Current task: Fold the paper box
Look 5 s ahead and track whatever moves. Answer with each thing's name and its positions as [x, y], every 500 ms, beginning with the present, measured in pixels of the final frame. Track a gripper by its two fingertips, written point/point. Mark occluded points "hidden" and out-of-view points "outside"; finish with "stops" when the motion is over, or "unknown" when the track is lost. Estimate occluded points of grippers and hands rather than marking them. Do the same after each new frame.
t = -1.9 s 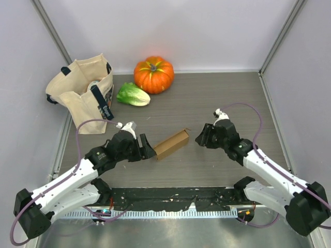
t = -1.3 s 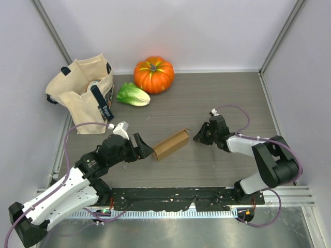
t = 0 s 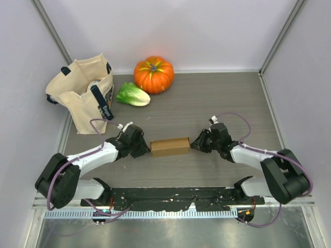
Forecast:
robot's left gripper: [143, 153]/[149, 150] [137, 151]/[146, 148] [143, 151]/[154, 150] [146, 145]/[155, 145] [149, 143]/[156, 144] [149, 143]/[157, 144] [150, 143]/[155, 144] [148, 144]/[154, 144] [146, 144]/[151, 145] [147, 144]/[148, 144] [149, 141]/[149, 141]
robot's right gripper: [191, 146]/[192, 146] [198, 139]/[204, 139] [188, 140]/[197, 136] [188, 141]/[197, 137] [189, 140]/[193, 138] [189, 140]/[193, 138] [187, 141]/[192, 140] [187, 141]/[191, 140] [186, 141]/[191, 140] [185, 141]/[190, 140] [184, 141]/[188, 139]

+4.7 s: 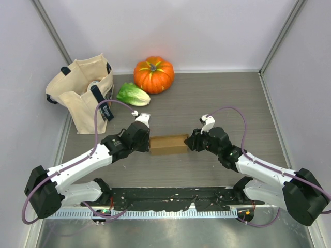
robot's left gripper: [148, 143]/[148, 143] [149, 142]/[149, 142] [149, 144]/[149, 144] [147, 146]/[147, 146] [147, 146]/[147, 146] [147, 146]/[147, 146] [147, 147]/[147, 147] [147, 147]/[148, 147] [147, 147]/[148, 147] [148, 147]/[148, 147] [147, 151]/[147, 151]
robot's right gripper: [185, 141]/[190, 140] [183, 141]/[188, 139] [181, 140]/[187, 138] [181, 141]/[186, 139] [183, 142]/[191, 139] [188, 141]/[190, 140] [182, 139]/[183, 139] [184, 143]/[187, 142] [183, 138]/[187, 136] [186, 137]/[186, 137] [185, 139]/[185, 139]

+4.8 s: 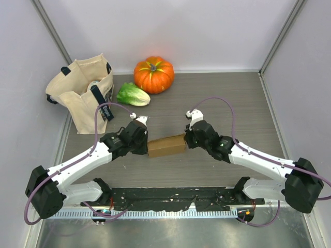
brown cardboard box: [167, 146] [167, 147] [168, 147] [168, 147] [167, 147] [167, 147] [167, 149] [167, 150] [167, 147] [170, 157] [172, 164]
robot's left gripper: [147, 150]/[147, 150] [144, 149]/[150, 149] [138, 141]/[149, 137] [145, 144]/[152, 140] [146, 150]/[150, 147] [140, 149]/[151, 144] [145, 152]/[150, 150] [131, 134]/[144, 131] [144, 141]/[155, 138] [144, 152]/[152, 149] [134, 139]/[147, 135]
robot's right gripper: [185, 138]/[185, 138] [184, 145]/[192, 142] [186, 127]/[197, 130] [182, 135]/[189, 137] [183, 140]/[188, 142] [184, 141]/[192, 141] [184, 147]/[188, 147] [197, 138]/[209, 138] [180, 139]/[191, 139] [183, 150]/[189, 149] [192, 145]/[204, 146]

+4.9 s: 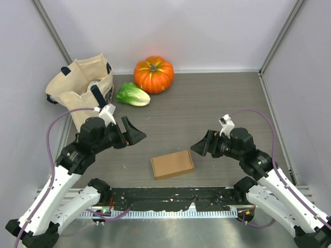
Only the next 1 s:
brown cardboard box: [172, 164] [174, 164] [201, 161]
robot's left gripper: [133, 139]/[146, 135] [150, 167]/[161, 163] [182, 161]/[192, 159]
robot's right gripper: [191, 147]/[202, 148] [190, 158]/[198, 160] [210, 157]/[219, 162]

